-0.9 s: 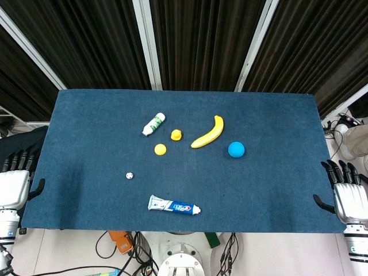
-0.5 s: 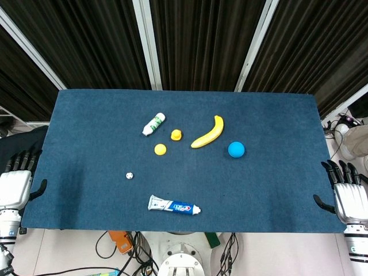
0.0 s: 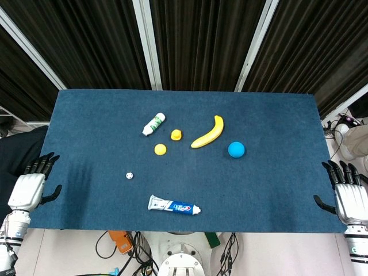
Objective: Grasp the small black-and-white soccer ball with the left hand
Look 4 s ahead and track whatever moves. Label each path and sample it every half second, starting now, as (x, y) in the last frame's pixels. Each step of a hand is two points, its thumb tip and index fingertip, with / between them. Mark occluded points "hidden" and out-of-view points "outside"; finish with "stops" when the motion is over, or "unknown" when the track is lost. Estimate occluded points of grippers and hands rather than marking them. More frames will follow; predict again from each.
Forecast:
left robot hand: (60, 185)/(59, 156) (86, 188)/(89, 158) (113, 185)/(117, 162) (120, 184)/(123, 169) (126, 185)/(129, 172) (132, 183)/(135, 172) (132, 180)/(134, 172) stops

